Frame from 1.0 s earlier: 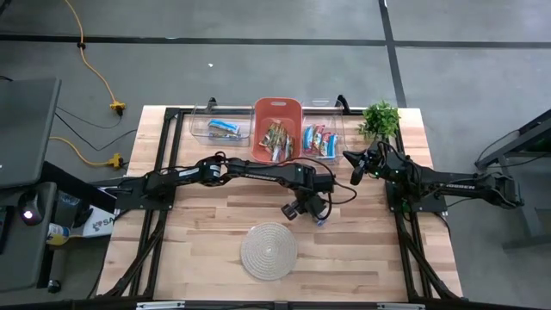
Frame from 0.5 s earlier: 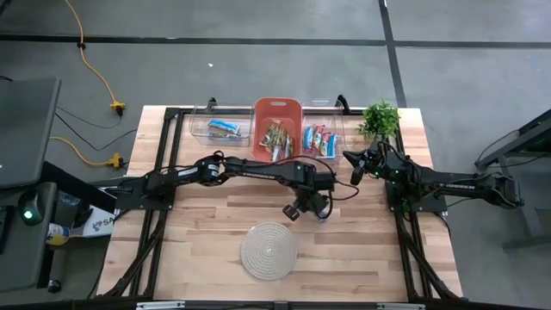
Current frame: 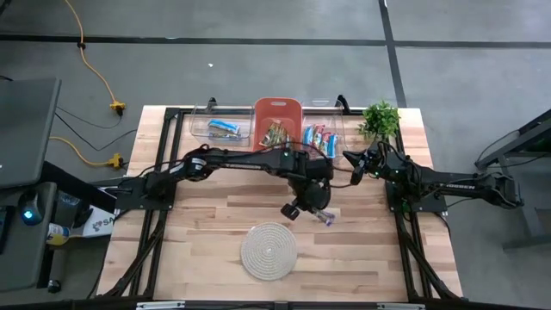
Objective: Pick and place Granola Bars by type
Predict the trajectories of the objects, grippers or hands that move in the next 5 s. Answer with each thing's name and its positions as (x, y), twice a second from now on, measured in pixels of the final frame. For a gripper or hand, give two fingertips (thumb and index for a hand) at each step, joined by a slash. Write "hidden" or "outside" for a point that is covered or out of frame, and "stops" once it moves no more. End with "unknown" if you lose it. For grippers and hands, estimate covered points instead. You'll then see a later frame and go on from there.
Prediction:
purple-wrapped granola bar: (323, 216) (329, 181) (316, 143) (274, 103) (232, 62) (231, 108) (234, 121) (236, 127) (237, 131) stops
human hand: outside outside outside outside outside (173, 307)/(170, 294) (180, 304)/(182, 288) (182, 302)/(186, 284) (182, 301)/(187, 280) outside outside
robot's left gripper: (315, 211)/(312, 214) (321, 195)/(318, 199) (314, 126)/(315, 132) (237, 76)/(241, 80) (221, 71)/(224, 75) (215, 114)/(216, 118) (225, 119)/(225, 123) (232, 119)/(231, 123) (230, 115)/(230, 125) (246, 104)/(247, 114) (280, 111)/(279, 119)

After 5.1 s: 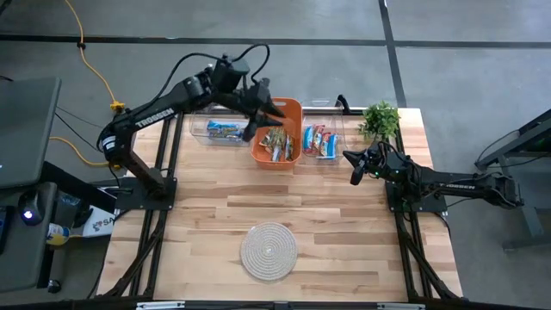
robot's left gripper: (285, 117)/(283, 124) (271, 133)/(271, 133) (223, 136)/(223, 136) (200, 147)/(200, 147) (205, 155)/(205, 155) (210, 158)/(210, 158) (212, 160)/(212, 160) (214, 164)/(214, 164) (219, 166)/(219, 166) stops

